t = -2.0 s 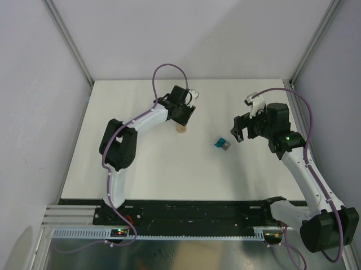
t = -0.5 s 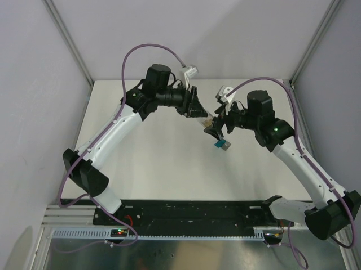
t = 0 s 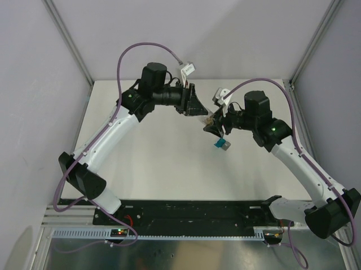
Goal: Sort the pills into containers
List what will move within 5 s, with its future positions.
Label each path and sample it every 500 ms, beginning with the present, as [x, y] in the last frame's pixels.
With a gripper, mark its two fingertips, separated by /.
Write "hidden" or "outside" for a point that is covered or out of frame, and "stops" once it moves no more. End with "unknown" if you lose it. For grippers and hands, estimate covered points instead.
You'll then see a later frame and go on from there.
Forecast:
clear pill bottle: [206, 118] [207, 131] [207, 142] [208, 142] [210, 134] [208, 134] [207, 139] [207, 142] [209, 135] [210, 125] [209, 126]
small orange bottle cap: hidden hidden [199, 137] [199, 137] [202, 129] [201, 129] [199, 134] [199, 137] hidden hidden [203, 120]
robot's left gripper: [204, 110]/[208, 113] [199, 113]/[206, 125] [197, 129]/[197, 151] [201, 140]/[201, 144] [202, 127]/[206, 130] [199, 120]/[211, 125] [196, 125]/[198, 146] [201, 138]/[201, 146] [203, 128]/[206, 133] [200, 121]/[209, 123] [194, 118]/[206, 126]
robot's right gripper: [205, 127]/[210, 118] [207, 139]/[211, 128] [209, 157]/[210, 146] [210, 158]/[210, 147] [211, 143]/[215, 132] [212, 137]/[217, 126] [210, 154]/[212, 142] [210, 158]/[211, 147] [210, 147]/[214, 136] [213, 136]/[219, 126] [212, 139]/[217, 129]

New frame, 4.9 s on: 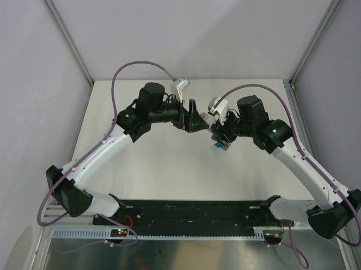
clear pill bottle: [210, 122] [207, 134] [207, 140] [207, 141] [208, 138] [210, 137] [213, 138] [215, 140] [218, 142] [221, 144] [218, 142]
small orange bottle cap: [204, 117] [200, 129] [199, 135] [199, 135] [201, 130] hidden hidden hidden hidden hidden [160, 144]
robot's left gripper: [196, 119]/[208, 125] [194, 121]/[197, 140] [202, 129]/[202, 150] [203, 135]/[203, 143] [203, 129]/[205, 137] [195, 122]/[198, 128] [173, 126]/[178, 131] [158, 139]/[164, 143] [156, 144]/[163, 148] [155, 142]/[167, 149] [164, 115]/[178, 124]
robot's right gripper: [212, 137]/[218, 126] [210, 150]/[213, 139] [209, 156]/[211, 145] [210, 157]/[211, 146] [211, 152]/[214, 141] [213, 150]/[216, 139] [214, 152]/[218, 141] [216, 153]/[220, 142] [219, 156]/[223, 145] [221, 157]/[225, 148] [218, 155]/[222, 145]

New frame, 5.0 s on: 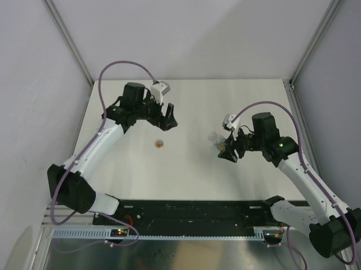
clear pill bottle: [218, 142] [209, 132] [208, 131] [208, 132] [208, 134] [209, 135] [209, 134] [209, 131] [210, 129] [210, 127] [211, 125]
robot's left gripper: [164, 115]/[177, 125] [195, 115]/[204, 123] [205, 127]/[213, 133] [207, 129]/[212, 132] [209, 131]/[212, 135] [206, 135]/[207, 140] [203, 130]/[203, 134] [203, 128]/[203, 131] [203, 126]/[203, 130] [203, 126]/[203, 129] [203, 123]/[204, 129]
robot's right gripper: [218, 155]/[223, 145] [209, 143]/[213, 132] [208, 141]/[213, 131] [209, 143]/[214, 132] [209, 144]/[214, 131] [210, 143]/[215, 126] [209, 145]/[213, 128] [207, 143]/[210, 127] [206, 141]/[209, 127] [206, 139]/[208, 128] [210, 136]/[213, 125]

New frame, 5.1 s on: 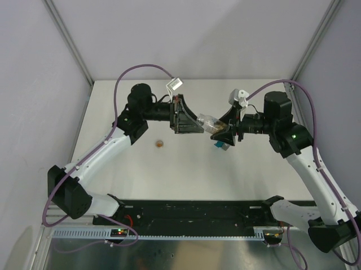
clear pill bottle: [211, 124] [225, 122] [233, 119] [234, 123] [235, 125] stops
teal and grey pill box: [223, 144] [223, 144] [223, 144] [223, 144] [222, 144] [217, 145] [214, 145] hidden hidden hidden hidden
robot's left gripper: [202, 123]/[203, 129] [190, 116]/[197, 124] [198, 129]/[211, 133] [217, 127]/[230, 135] [217, 129]/[230, 140] [216, 131]/[227, 143] [211, 137]/[221, 150] [205, 140]/[215, 153] [208, 146]/[214, 156] [210, 148]/[214, 154] [199, 151]/[203, 157]
robot's right gripper: [211, 136]/[214, 124] [223, 133]/[228, 122] [230, 130]/[236, 121] [232, 133]/[238, 125] [232, 135]/[238, 126] stops

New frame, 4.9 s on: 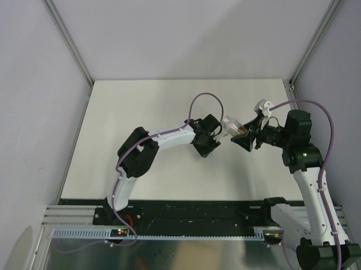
clear pill bottle: [235, 127] [232, 128] [232, 129] [231, 130] [230, 131] [224, 133] [214, 141] [209, 146] [207, 149] [204, 151] [203, 152]
robot's left gripper: [202, 150]/[206, 156] [189, 155]/[193, 160] [187, 156]/[192, 161] [186, 155]/[193, 162] [184, 150]/[194, 161] [172, 137]/[184, 148] [157, 130]/[171, 140] stops
robot's right gripper: [232, 138]/[238, 129] [231, 139]/[236, 130] [230, 139]/[235, 130] [229, 140]/[234, 132] [229, 141]/[234, 132] [224, 144]/[230, 135] [215, 151]/[219, 142] [209, 156]/[213, 148] [208, 157]/[212, 149] [207, 159]/[211, 151] [207, 160]/[211, 152]

